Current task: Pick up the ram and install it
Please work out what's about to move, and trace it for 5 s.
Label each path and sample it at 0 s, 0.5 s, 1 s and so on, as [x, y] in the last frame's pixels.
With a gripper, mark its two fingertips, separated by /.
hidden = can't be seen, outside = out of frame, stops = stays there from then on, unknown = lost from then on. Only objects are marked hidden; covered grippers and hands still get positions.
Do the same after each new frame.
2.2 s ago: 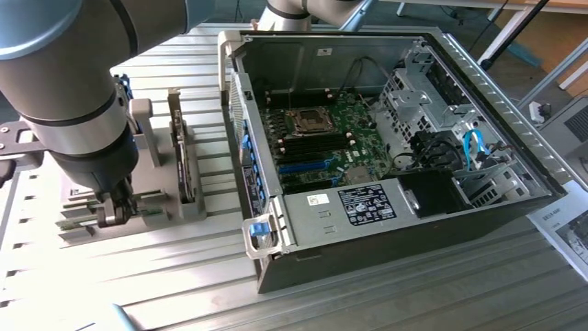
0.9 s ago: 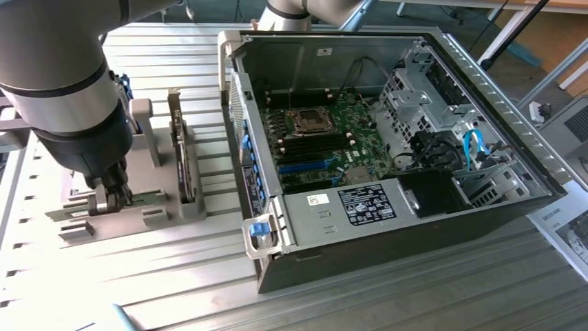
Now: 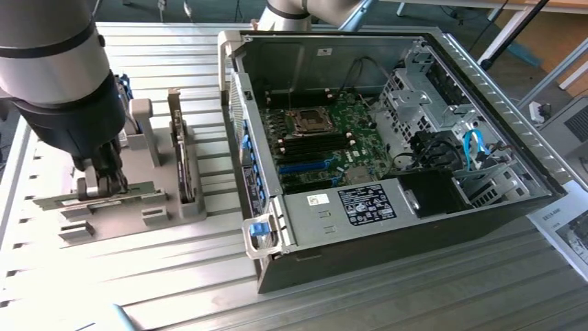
green RAM stick: [96, 195] [90, 187] [84, 177] [77, 168] [73, 162] [71, 158] [68, 153] [65, 147] [65, 145] [67, 145] [74, 145]
black two-finger gripper: [118, 192]/[117, 188] [113, 183]/[112, 180] [108, 173]/[107, 169] [104, 164]/[103, 161] [100, 158]/[100, 154] [97, 154]/[97, 150] [95, 148]/[95, 144] [93, 142]/[93, 138] [93, 140]/[93, 136] [96, 140]/[96, 136] [103, 140]/[103, 136]

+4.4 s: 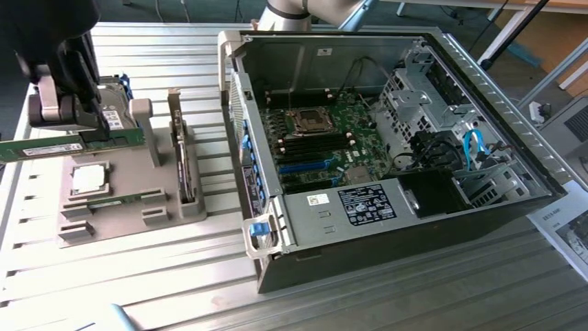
green RAM stick: [66, 145] [73, 145] [80, 145] [91, 145] [101, 145] [111, 144] [121, 144] [137, 145] [158, 144] [175, 144] [187, 144]
black two-finger gripper: [95, 140]/[95, 136] [102, 140]/[102, 136] [110, 140]/[110, 136] [120, 140]/[120, 136] [130, 140]/[130, 136] [141, 140]/[141, 136] [150, 140]/[150, 136] [166, 141]/[166, 137] [187, 141]/[187, 137] [204, 141]/[204, 137] [215, 141]/[215, 137]

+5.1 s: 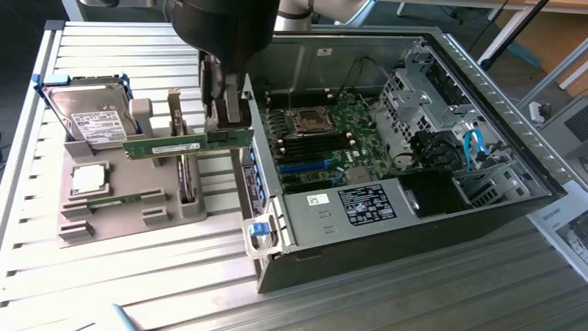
green RAM stick: [189, 144] [190, 144] [190, 144] [191, 144] [192, 144] [193, 145] [195, 145] [205, 146] [221, 146] [244, 146] [267, 145]
black two-finger gripper: [217, 141]/[217, 137] [218, 141]/[218, 137] [219, 141]/[219, 137] [219, 141]/[219, 137] [220, 141]/[220, 137] [221, 141]/[221, 137] [222, 142]/[222, 138] [232, 142]/[232, 138] [247, 143]/[247, 139] [270, 142]/[270, 138] [293, 141]/[292, 138]

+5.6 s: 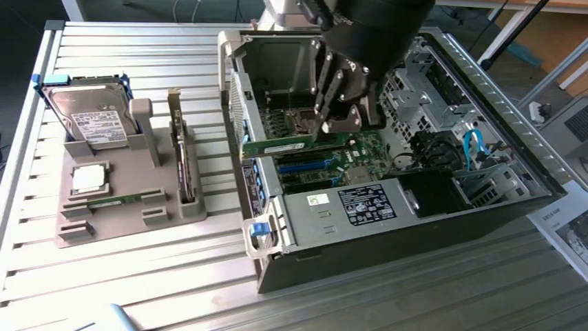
green RAM stick: [295, 144] [316, 144] [333, 143] [345, 143] [350, 143] stops
black two-finger gripper: [322, 141]/[321, 137] [343, 140]/[342, 137] [360, 140]/[359, 136] [371, 139]/[370, 135] [376, 139]/[375, 135] stops

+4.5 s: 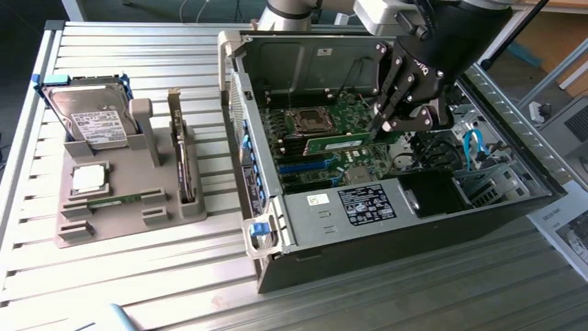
green RAM stick: [352, 142] [351, 139] [350, 136] [349, 133] [348, 130] [346, 125] [344, 120] [342, 116] [340, 112] [338, 108] [337, 105]
black two-finger gripper: [378, 139]/[377, 135] [376, 136]/[375, 132] [375, 133]/[374, 129] [374, 130]/[373, 126] [373, 127]/[372, 123] [370, 123]/[370, 119] [368, 118]/[367, 115] [366, 115]/[365, 111] [364, 111]/[363, 107] [362, 107]/[361, 104] [359, 104]/[359, 100]

